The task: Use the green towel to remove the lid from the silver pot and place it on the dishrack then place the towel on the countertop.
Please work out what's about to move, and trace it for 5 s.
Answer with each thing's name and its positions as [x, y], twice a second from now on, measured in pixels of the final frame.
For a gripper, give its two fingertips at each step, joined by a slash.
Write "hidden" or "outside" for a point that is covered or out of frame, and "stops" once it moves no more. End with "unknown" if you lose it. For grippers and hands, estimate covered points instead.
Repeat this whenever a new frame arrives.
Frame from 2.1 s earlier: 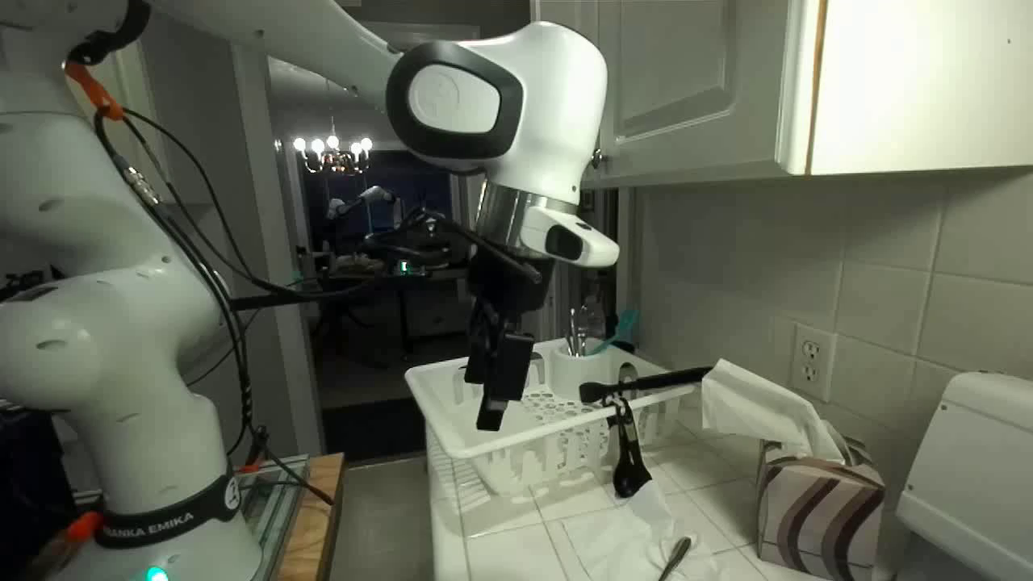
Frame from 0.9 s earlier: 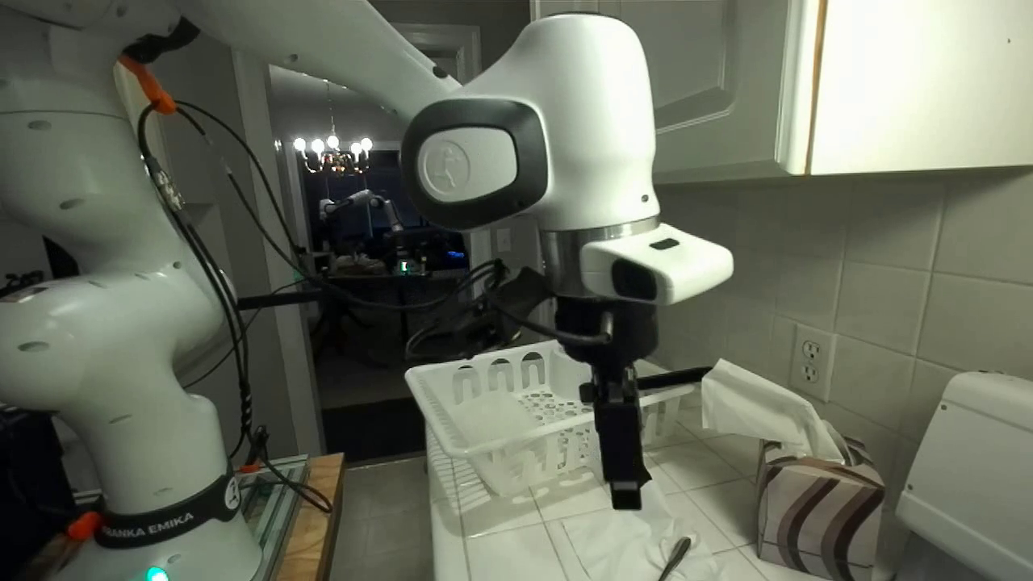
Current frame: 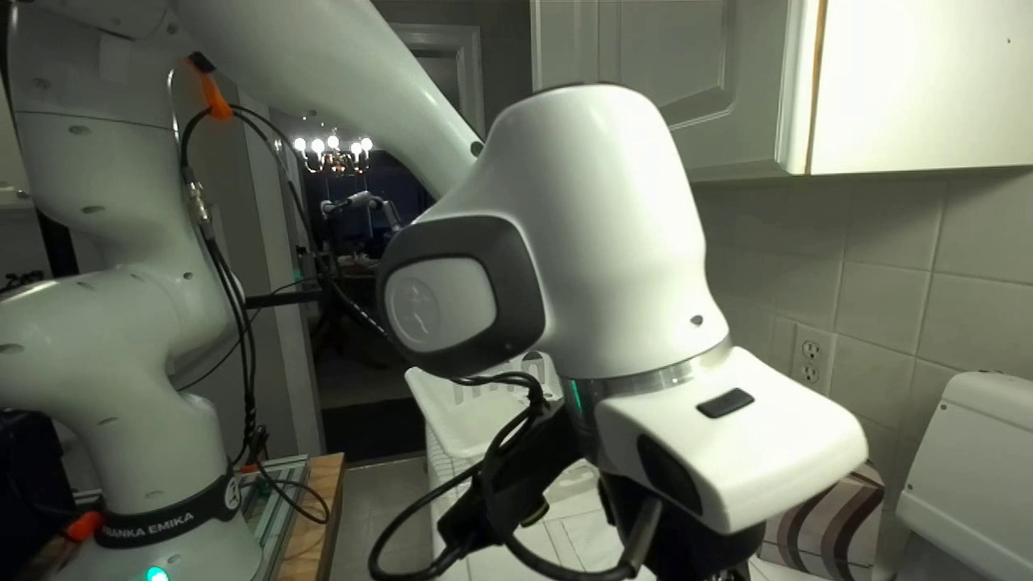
green towel: hidden hidden hidden hidden hidden hidden hidden [731, 497] [669, 432] [606, 385] [562, 371]
silver pot lid: hidden hidden hidden hidden hidden hidden hidden [707, 505] [650, 438] [591, 394] [550, 380]
gripper: outside outside outside outside outside outside outside [740, 506]/[732, 484] [662, 412]/[654, 400] [600, 371]/[590, 364] [554, 365]/[543, 360]

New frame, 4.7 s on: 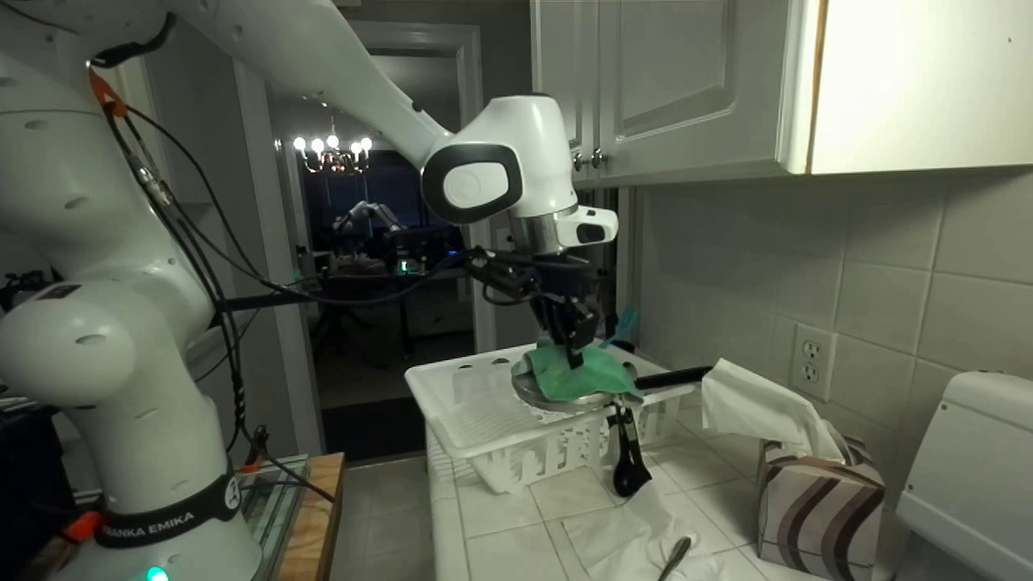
green towel: [579, 371] [547, 370] [522, 369] [516, 367] [507, 371] [511, 379] [523, 390] [531, 410] [534, 429] stops
silver pot lid: [566, 381] [536, 380] [513, 378] [508, 377] [500, 382] [504, 390] [517, 401] [523, 420] [525, 437] stops
gripper: [577, 367]/[567, 360] [538, 366]/[527, 361] [524, 364]/[512, 360] [522, 360]/[510, 357] [510, 368]/[498, 364] [516, 370]/[505, 365] [527, 380]/[517, 375] [533, 395]/[523, 390] [543, 405]/[523, 395] [549, 406]/[523, 392] [543, 409]/[535, 405]

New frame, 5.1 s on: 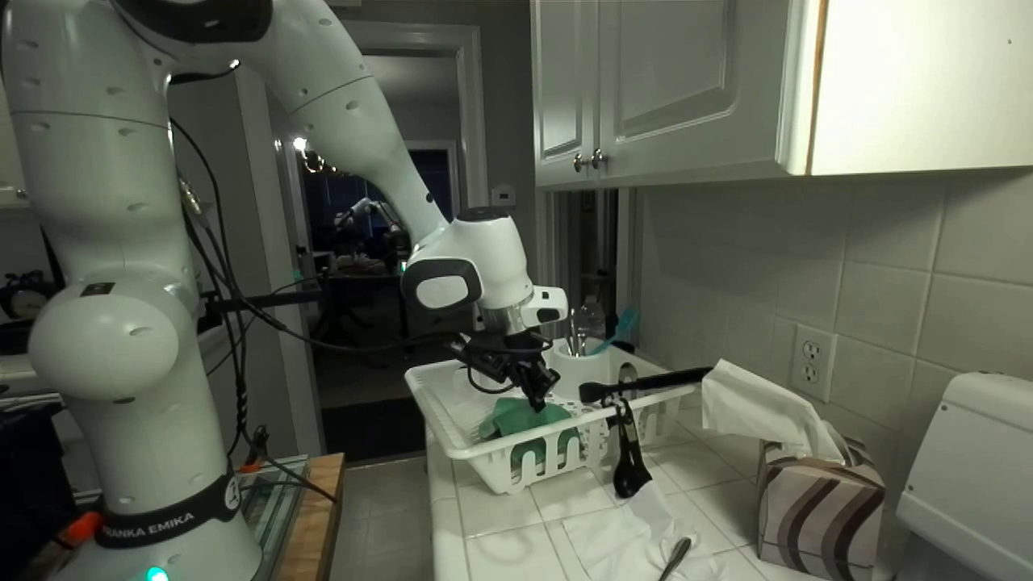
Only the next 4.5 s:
green towel: [534, 429] [534, 429] [529, 417] [539, 387] [559, 406] [580, 424] [588, 476] [581, 555] stops
gripper: [540, 408]/[538, 407] [538, 405]/[537, 404] [528, 382]/[527, 382] [536, 350]/[535, 349] [557, 325]/[557, 324] [588, 348]/[587, 348] [594, 406]/[592, 403] [556, 412]/[557, 388] [524, 365]/[525, 334] [511, 342]/[500, 315]

